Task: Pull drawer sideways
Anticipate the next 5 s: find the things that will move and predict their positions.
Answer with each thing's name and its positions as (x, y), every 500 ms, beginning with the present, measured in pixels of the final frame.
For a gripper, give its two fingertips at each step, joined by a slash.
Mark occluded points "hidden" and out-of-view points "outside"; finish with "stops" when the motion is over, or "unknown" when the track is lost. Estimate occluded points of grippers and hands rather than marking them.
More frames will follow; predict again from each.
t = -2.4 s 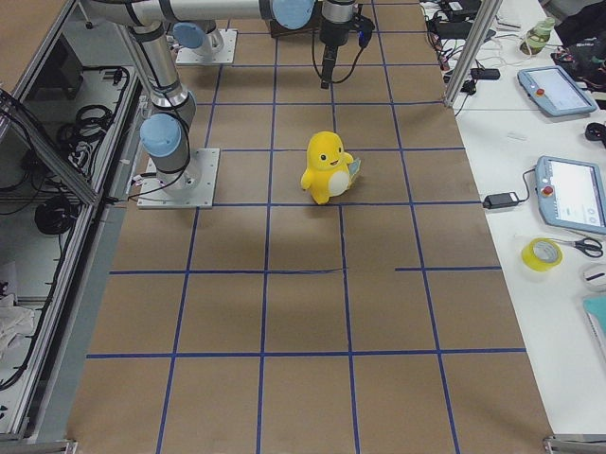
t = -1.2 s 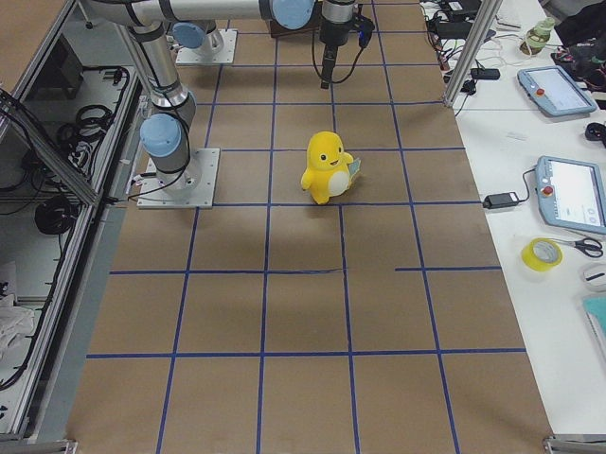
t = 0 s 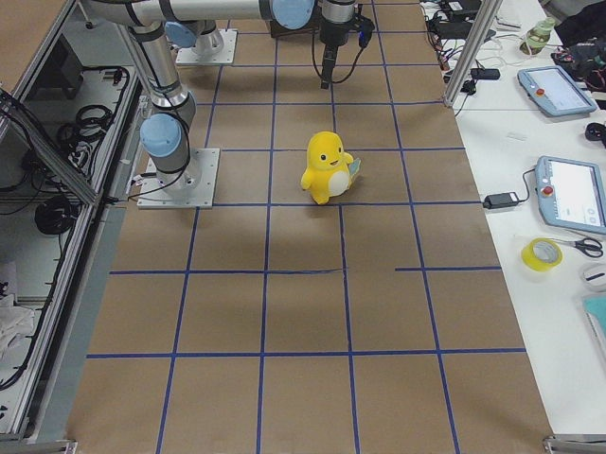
robot's left gripper: (323, 2)/(323, 24) outside/(319, 20) outside/(314, 16) outside/(313, 12) outside/(315, 9) outside/(315, 9) outside/(312, 10) outside/(313, 6) outside stops

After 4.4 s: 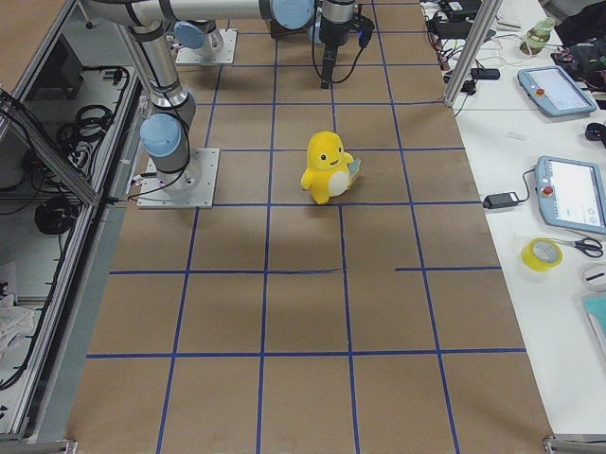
robot's left gripper: outside outside outside outside outside outside outside/(320, 2) (324, 2)/(324, 7) (326, 7)/(325, 11) (327, 9)/(326, 13) (328, 4)/(326, 17)

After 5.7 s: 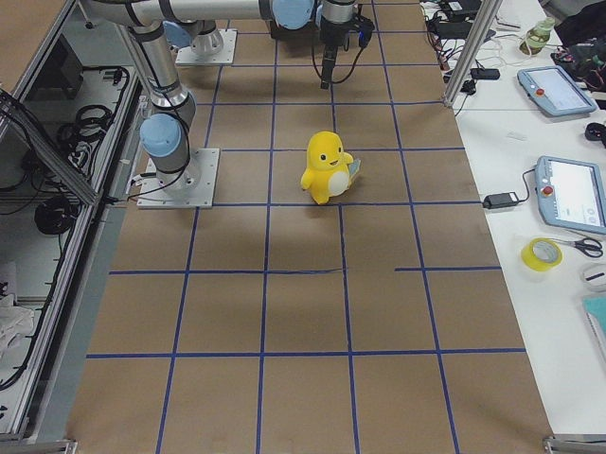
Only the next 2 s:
robot's left gripper: outside/(328, 21) outside/(326, 14) outside outside outside

